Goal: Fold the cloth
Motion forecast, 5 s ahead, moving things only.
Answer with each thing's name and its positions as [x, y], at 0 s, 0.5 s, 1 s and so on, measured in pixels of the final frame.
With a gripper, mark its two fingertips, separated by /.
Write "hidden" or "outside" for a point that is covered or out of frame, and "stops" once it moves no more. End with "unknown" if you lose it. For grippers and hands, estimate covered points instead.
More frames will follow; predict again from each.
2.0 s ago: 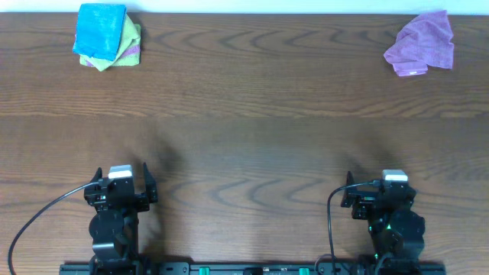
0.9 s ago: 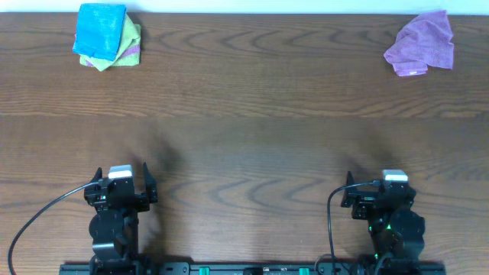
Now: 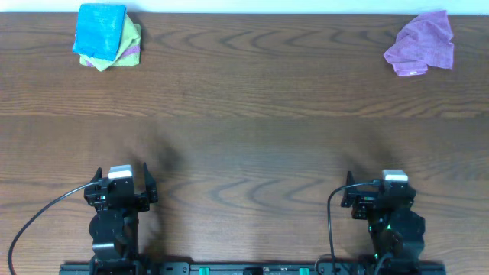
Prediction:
robot's right gripper: [349, 174]/[391, 175] [387, 126]/[431, 138] [405, 50]/[445, 60] [433, 40]/[469, 52] [410, 44]/[443, 55] [435, 56]/[462, 73] [443, 53]/[467, 71] [441, 55]/[462, 73] [437, 60]/[456, 76] [444, 68]/[444, 69] [427, 62]/[434, 68]

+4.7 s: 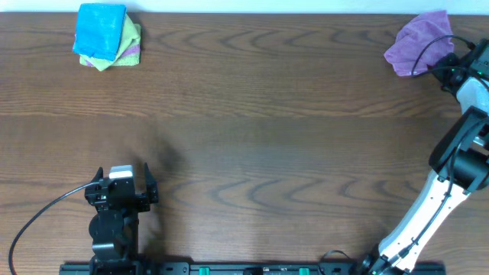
purple cloth: [422, 44] [414, 42] [406, 40] [405, 43] [383, 53] [354, 68] [330, 86] [307, 103] [331, 94] [338, 105] [321, 118]
robot's right gripper: [441, 66]/[441, 66] [406, 56]/[416, 63] [398, 60]/[398, 60] [406, 50]/[406, 50] [401, 25]/[401, 25] [325, 51]/[325, 51] [364, 49]/[364, 49] [307, 74]/[307, 74] [378, 50]/[378, 50] [260, 125]/[281, 95] [325, 145]/[361, 129]

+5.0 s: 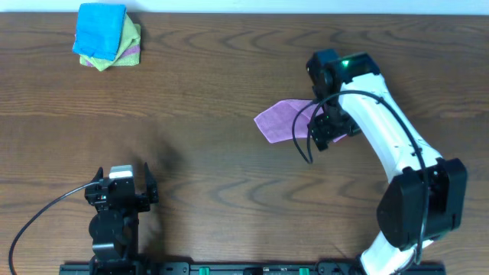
purple cloth: [321, 118] [321, 118] [321, 118] [321, 118] [321, 118] [320, 117] [315, 112] [305, 104] [294, 100] [283, 101] [280, 102]
robot's right gripper: [327, 147]/[363, 131] [322, 147]/[353, 129] [336, 143]/[364, 128] [329, 144]/[354, 129] [339, 139]/[339, 139] [341, 110]/[341, 110] [321, 71]/[321, 71] [295, 53]/[295, 53] [256, 75]/[256, 75] [233, 86]/[236, 83] [258, 103]/[284, 81]

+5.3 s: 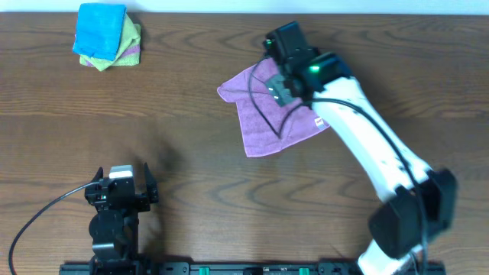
robot's left gripper: [104, 169]/[145, 166] [104, 169]/[145, 166] [175, 158]/[206, 194] [195, 186]/[216, 234] [176, 124]/[205, 147] [219, 97]/[242, 106] [232, 100]/[261, 115] [249, 124]/[276, 146] [244, 138]/[270, 161] [255, 145]/[263, 150] [258, 149]/[258, 149]
robot's right gripper: [284, 88]/[316, 68] [329, 142]/[369, 129] [345, 191]/[391, 177] [344, 191]/[391, 177] [344, 179]/[393, 169] [353, 159]/[401, 158] [358, 125]/[402, 128] [343, 110]/[364, 112] [330, 114]/[350, 117] [335, 114]/[345, 116] [331, 118]/[331, 118]

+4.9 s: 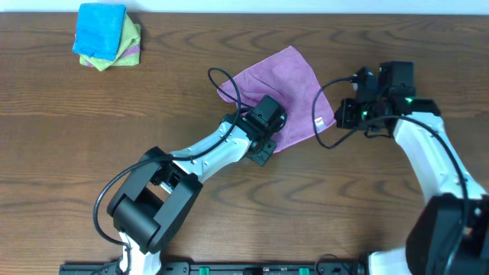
purple cloth: [280, 102] [280, 102] [280, 102] [280, 102] [280, 103] [276, 109] [273, 119] [270, 120] [269, 121] stops
robot's left gripper: [258, 149]/[259, 149] [255, 153]/[255, 153] [256, 152]/[256, 153] [259, 150]/[260, 150] [258, 151]/[258, 152] [250, 160]/[250, 161] [235, 173]/[236, 174] [224, 168]/[224, 168] [220, 162]/[221, 162] [216, 159]/[217, 159] [221, 165]/[221, 165]
robot's right gripper: [335, 116]/[335, 116] [326, 114]/[326, 114] [322, 115]/[322, 115] [325, 117]/[325, 117] [327, 118]/[327, 118] [330, 131]/[330, 131] [324, 149]/[324, 149] [317, 154]/[317, 154] [315, 160]/[315, 160] [309, 167]/[309, 167] [315, 166]/[319, 166]

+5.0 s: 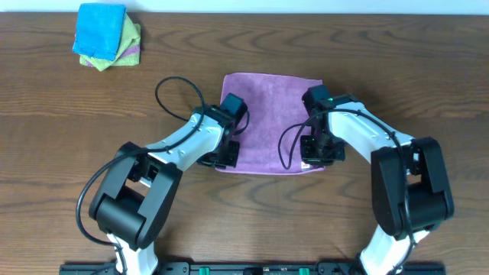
robot's left gripper: [221, 165]/[221, 165] [221, 155]/[226, 156] [217, 165]/[221, 166] [178, 159]/[188, 157] [192, 168]/[201, 166] [197, 165]/[205, 160] [208, 162]/[216, 157] [221, 168]/[229, 162] [225, 175]/[232, 169] [227, 172]/[227, 172] [230, 154]/[230, 154]
robot's right gripper: [315, 166]/[319, 166] [322, 156]/[339, 157] [322, 179]/[339, 180] [351, 168]/[364, 174] [340, 170]/[349, 176] [336, 164]/[343, 171] [330, 159]/[336, 167] [322, 153]/[327, 161] [317, 156]/[322, 163] [319, 161]/[319, 161] [314, 157]/[319, 166]

